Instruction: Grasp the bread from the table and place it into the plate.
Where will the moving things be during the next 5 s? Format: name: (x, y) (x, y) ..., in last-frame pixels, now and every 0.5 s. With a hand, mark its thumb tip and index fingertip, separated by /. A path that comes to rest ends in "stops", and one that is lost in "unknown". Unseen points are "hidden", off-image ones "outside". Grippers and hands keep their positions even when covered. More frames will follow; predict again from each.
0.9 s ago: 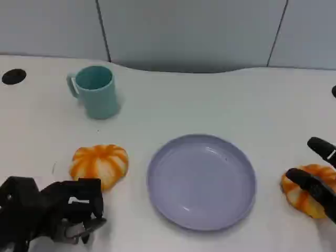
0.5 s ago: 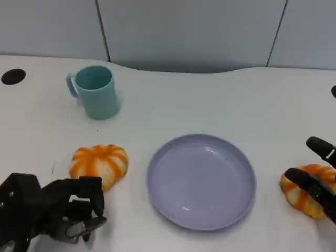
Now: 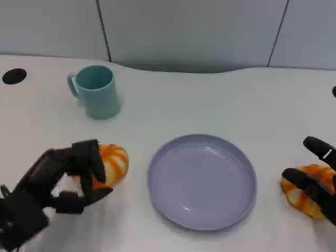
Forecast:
orange striped bread: (99, 167) (99, 167) (99, 167) (99, 167) (99, 167) (98, 166) (98, 163) (101, 160) (111, 148) (138, 125) (182, 149)
left black robot hand: (111, 190)/(103, 181) (108, 180)/(123, 160) (97, 180)/(128, 132) (95, 187)/(125, 136) (96, 193)/(120, 146) (98, 192)/(117, 146) (98, 184)/(115, 143) (102, 181)/(116, 140) (115, 167)/(124, 129) (136, 148)/(148, 102) (172, 172)/(196, 130)
right black robot hand: (284, 173)/(305, 141) (280, 173)/(301, 141) (279, 172)/(300, 140) (280, 171)/(301, 139) (281, 170)/(302, 138) (281, 168)/(304, 137) (282, 168)/(304, 136) (282, 166)/(305, 134) (282, 167)/(305, 135) (281, 167)/(303, 135) (279, 168)/(302, 136)

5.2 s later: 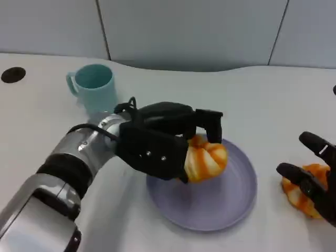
orange striped bread: (200, 159) (196, 170) (200, 175) (215, 196) stops
left black robot hand: (186, 182)/(215, 142) (176, 192)/(219, 160) (168, 196)/(233, 167) (177, 190)/(241, 152) (145, 156)/(195, 93) (97, 171)/(128, 115) (93, 200)/(103, 170) (101, 215)/(94, 206) (103, 214)/(94, 205) (102, 213)/(94, 205) (106, 212)/(97, 205)
right black robot hand: (278, 168)/(301, 137) (276, 167)/(299, 135) (274, 166)/(296, 133) (275, 167)/(295, 134) (278, 168)/(299, 136) (280, 169)/(302, 137) (280, 169)/(301, 137) (279, 169)/(301, 137) (279, 169)/(300, 137) (284, 170)/(304, 138) (286, 171)/(308, 140)

